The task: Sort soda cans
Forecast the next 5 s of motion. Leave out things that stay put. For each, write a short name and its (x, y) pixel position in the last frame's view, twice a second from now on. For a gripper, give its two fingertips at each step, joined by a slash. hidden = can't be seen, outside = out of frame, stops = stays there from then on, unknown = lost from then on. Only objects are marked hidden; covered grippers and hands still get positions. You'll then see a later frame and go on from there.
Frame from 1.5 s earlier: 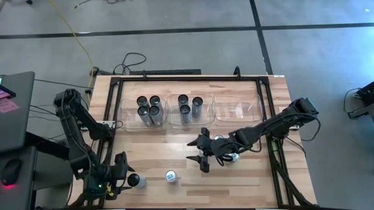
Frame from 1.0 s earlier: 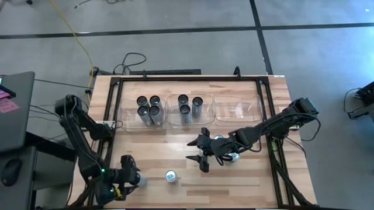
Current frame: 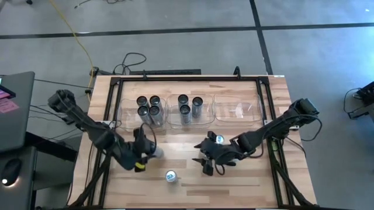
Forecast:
silver can with black top: (154, 152) (169, 133) (184, 113) (196, 117) stops
robot's left gripper: (155, 145)/(156, 156) (165, 127)/(166, 138) (182, 106)/(183, 117) (197, 111)/(198, 122) (197, 108)/(198, 118) (196, 106)/(197, 115) (198, 108)/(199, 118) (197, 110)/(198, 121) (196, 101)/(198, 116) (178, 109)/(180, 126) (154, 126)/(157, 142)
robot's right gripper: (192, 159)/(195, 147) (196, 161)/(200, 149) (198, 163)/(202, 152) (202, 167)/(205, 156) (204, 166)/(208, 154) (204, 165)/(208, 154) (204, 165)/(208, 154) (204, 165)/(209, 154) (205, 160)/(209, 148) (225, 153)/(231, 144) (230, 156)/(237, 148)

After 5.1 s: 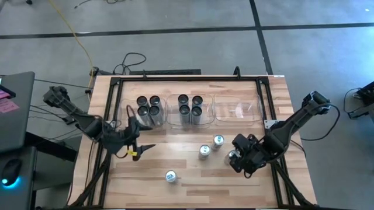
blue and silver can: (231, 157) (227, 172) (223, 187) (220, 192) (220, 192) (221, 187) (222, 180) (222, 170) (224, 166) (216, 161) (206, 156)
robot's left gripper: (153, 129)/(156, 144) (152, 133)/(155, 149) (153, 136)/(157, 151) (161, 145)/(163, 161) (160, 144)/(162, 160) (156, 141)/(158, 157) (156, 141)/(158, 156) (155, 140)/(158, 155) (155, 139)/(158, 155) (169, 129)/(169, 148) (184, 126)/(184, 145)
robot's right gripper: (229, 158)/(236, 150) (229, 163)/(235, 153) (230, 162)/(237, 154) (229, 184)/(239, 182) (217, 189)/(227, 192) (215, 185)/(226, 187) (217, 178)/(227, 175) (216, 170)/(224, 168) (219, 168)/(224, 164) (221, 140)/(227, 133) (210, 140)/(217, 132)

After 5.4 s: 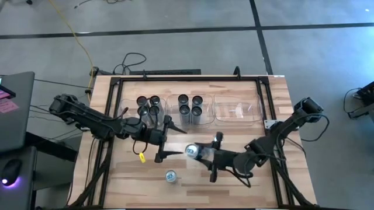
blue and silver can: (198, 152) (192, 150) (187, 148) (188, 148) (189, 143) (190, 140) (189, 139) (190, 137) (191, 135) (191, 135) (207, 126)
robot's left gripper: (187, 134)/(183, 153) (186, 142)/(179, 160) (191, 141)/(185, 156) (190, 143)/(186, 154) (193, 138)/(190, 149) (193, 134)/(191, 145) (193, 134)/(191, 144) (193, 131)/(192, 141) (194, 129)/(192, 140) (189, 128)/(186, 141) (175, 126)/(172, 139)
robot's right gripper: (194, 156)/(196, 145) (186, 154)/(187, 143) (184, 154)/(183, 142) (186, 156)/(186, 144) (198, 150)/(199, 135) (186, 145)/(189, 130) (185, 143)/(187, 129) (185, 140)/(187, 128) (188, 139)/(190, 129) (192, 139)/(194, 129) (207, 127)/(210, 118)

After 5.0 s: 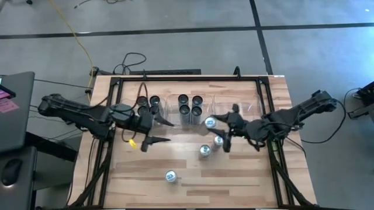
blue and silver can: (207, 126) (224, 103) (224, 103) (223, 104) stops
robot's left gripper: (175, 126)/(172, 139) (164, 128)/(162, 141) (162, 130)/(160, 142) stops
robot's right gripper: (207, 127)/(210, 118) (222, 100)/(228, 95) (223, 97)/(229, 94) (220, 100)/(227, 96) (219, 99)/(229, 93) (223, 128)/(228, 118) (220, 143)/(225, 131) (215, 146)/(220, 132) (213, 143)/(218, 129) (215, 147)/(219, 132) (213, 146)/(218, 132)

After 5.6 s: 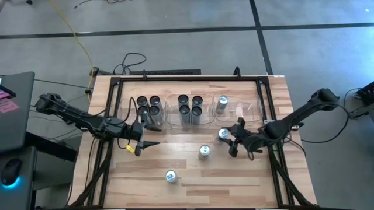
blue and silver can: (221, 136) (230, 121) (229, 112) (224, 114) (221, 115) stops
robot's right gripper: (219, 138)/(221, 131) (229, 121)/(232, 113) (225, 112)/(230, 106) (220, 114)/(225, 108) (217, 114)/(223, 109) (216, 114)/(225, 107) (218, 111)/(229, 103) (214, 142)/(220, 128) (205, 156)/(209, 141) (199, 157)/(203, 142) (201, 154)/(204, 146)

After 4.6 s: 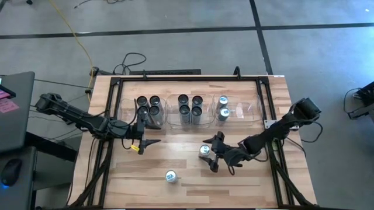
silver can with silver top: (204, 152) (211, 149) (219, 143) (230, 128) (238, 114) (243, 104) (240, 105) (238, 106) stops
robot's left gripper: (161, 129)/(161, 140) (169, 133)/(169, 144) (170, 133)/(170, 144) (170, 133)/(170, 144) (170, 133)/(170, 144) (170, 133)/(170, 144) (171, 133)/(170, 144) (171, 133)/(170, 144) (170, 133)/(170, 144) (166, 131)/(166, 142) (154, 156)/(151, 167)
robot's right gripper: (199, 157)/(203, 142) (201, 154)/(204, 146) (216, 146)/(219, 139) (227, 128)/(231, 121) (235, 111)/(240, 106) (239, 99)/(246, 97) (233, 103)/(240, 100) (231, 105)/(239, 102) (231, 103)/(241, 98) (225, 123)/(230, 114) (212, 146)/(215, 135)

